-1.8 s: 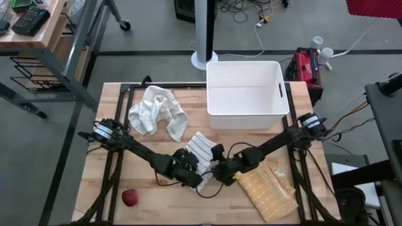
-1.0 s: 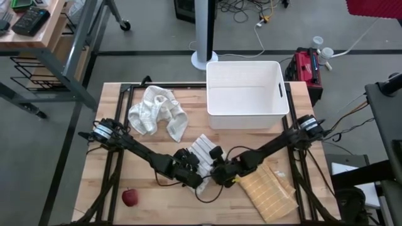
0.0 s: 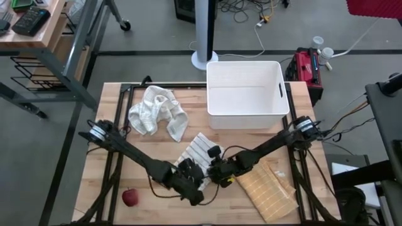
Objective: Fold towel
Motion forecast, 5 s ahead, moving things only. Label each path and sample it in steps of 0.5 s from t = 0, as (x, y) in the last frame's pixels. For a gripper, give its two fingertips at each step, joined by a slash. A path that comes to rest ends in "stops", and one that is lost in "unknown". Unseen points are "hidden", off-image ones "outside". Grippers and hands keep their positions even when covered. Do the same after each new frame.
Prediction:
white striped towel: (199, 161) (197, 168) (207, 168) (212, 168) (215, 169) (220, 171) (223, 172) (224, 173) (224, 173) (224, 174) (221, 173)
robot's left gripper: (202, 182)/(202, 182) (201, 179)/(201, 179) (190, 169)/(190, 169) (189, 164)/(189, 164) (190, 165)/(190, 165) (193, 165)/(193, 165) (205, 163)/(205, 163) (208, 167)/(208, 167) (216, 170)/(216, 170) (201, 164)/(201, 164) (217, 174)/(217, 174)
robot's right gripper: (209, 166)/(209, 166) (206, 169)/(206, 169) (214, 165)/(214, 165) (223, 166)/(223, 166) (230, 171)/(230, 171) (234, 179)/(234, 179) (241, 184)/(238, 177) (246, 173)/(244, 164) (248, 164)/(248, 154) stops

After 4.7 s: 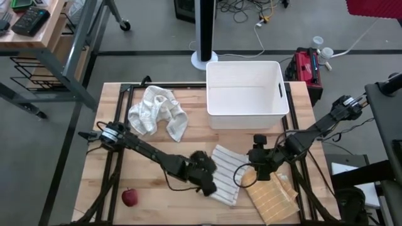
white striped towel: (224, 175) (218, 172) (212, 170) (212, 169) (213, 169) (213, 169) (213, 168) (214, 168) (216, 165) stops
robot's left gripper: (216, 172)/(216, 172) (207, 171)/(207, 171) (203, 170)/(203, 170) (215, 177)/(215, 177) (218, 179)/(218, 179) (218, 180)/(218, 180) (222, 182)/(222, 182) stops
robot's right gripper: (248, 164)/(247, 155) (247, 164)/(247, 155) (238, 169)/(237, 160) (228, 173)/(229, 164) (231, 169)/(232, 162) (231, 163)/(231, 160) (230, 163)/(230, 163) (228, 180)/(228, 180) (231, 171)/(231, 171) (229, 178)/(229, 178) (232, 185)/(232, 185)

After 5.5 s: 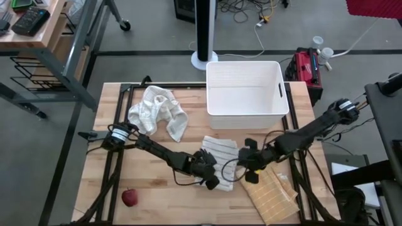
white striped towel: (219, 163) (216, 163) (216, 162) (215, 161) (214, 157) (214, 157) (209, 158) (205, 159) stops
robot's left gripper: (214, 169)/(214, 169) (214, 170)/(214, 170) (214, 152)/(214, 152) (204, 143)/(204, 143) (200, 146)/(200, 146) (199, 147)/(199, 147) (197, 151)/(197, 151) (191, 156)/(191, 156) (194, 146)/(194, 146) (189, 146)/(189, 146) (189, 148)/(189, 148)
robot's right gripper: (238, 164)/(238, 164) (237, 159)/(237, 159) (230, 178)/(230, 178) (230, 171)/(230, 171) (234, 157)/(234, 157) (233, 150)/(233, 150) (225, 154)/(225, 154) (221, 150)/(221, 150) (223, 165)/(223, 165) (222, 174)/(222, 174) (225, 169)/(225, 169)

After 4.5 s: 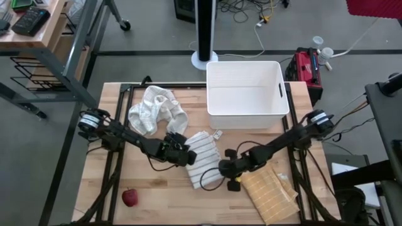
yellow checked towel: (268, 190) (268, 190) (268, 190) (268, 190) (260, 184) (253, 179) (253, 184) (265, 205) (246, 192) (247, 191) (244, 186)
robot's left gripper: (189, 146)/(189, 146) (189, 148)/(189, 148) (200, 153)/(200, 153) (199, 153)/(199, 153) (199, 153)/(199, 153) (205, 150)/(205, 150) (214, 144)/(214, 144) (222, 158)/(222, 164) (229, 171)/(226, 182) (230, 171)/(227, 181) (230, 180)/(230, 181)
robot's right gripper: (222, 174)/(222, 174) (225, 169)/(225, 169) (246, 167)/(246, 167) (253, 185)/(252, 180) (247, 188)/(247, 179) (242, 178)/(242, 178) (245, 162)/(245, 162) (264, 197)/(264, 197) (256, 193)/(256, 193) (253, 189)/(253, 189) (247, 181)/(247, 181)

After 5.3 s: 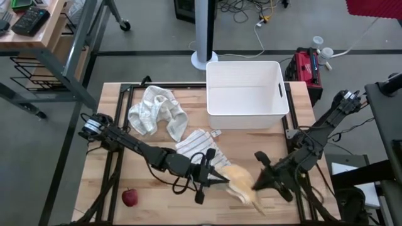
yellow checked towel: (241, 185) (245, 191) (248, 196) (247, 194) (244, 183) (239, 176) (237, 172) (240, 174) (242, 176) stops
robot's left gripper: (230, 181)/(230, 181) (228, 182)/(227, 189) (230, 181)/(227, 190) (231, 180)/(230, 185) (230, 177)/(230, 177) (229, 175)/(228, 178) (227, 165)/(227, 173) (227, 161)/(227, 169) (228, 162)/(228, 170) (231, 162)/(231, 171) (233, 166)/(233, 172)
robot's right gripper: (254, 192)/(254, 192) (256, 195)/(256, 195) (256, 194)/(256, 194) (255, 194)/(255, 194) (249, 185)/(249, 185) (243, 178)/(243, 178) (240, 172)/(240, 172) (244, 174)/(244, 174) (254, 175)/(254, 175) stops

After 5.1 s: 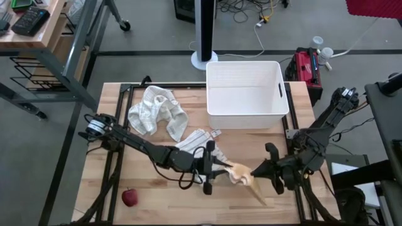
yellow checked towel: (244, 178) (232, 161) (219, 157) (220, 163) (220, 163) (220, 163) (221, 163) (221, 163) (220, 164) stops
robot's left gripper: (233, 167)/(233, 169) (225, 140)/(225, 140) (222, 136)/(222, 136) (230, 155)/(230, 156) (230, 160)/(230, 160) (229, 160)/(229, 161) (228, 163)/(228, 164) (224, 157)/(224, 158) (222, 156)/(222, 156) (211, 150)/(211, 150) (221, 162)/(221, 163)
robot's right gripper: (250, 173)/(250, 173) (244, 155)/(244, 152) (243, 156)/(243, 147) (231, 168)/(232, 158) (230, 158)/(230, 158) (231, 161)/(232, 156) (229, 160)/(229, 159) (233, 157)/(233, 157) (234, 152)/(234, 152) (236, 151)/(236, 151) (229, 166)/(229, 161)

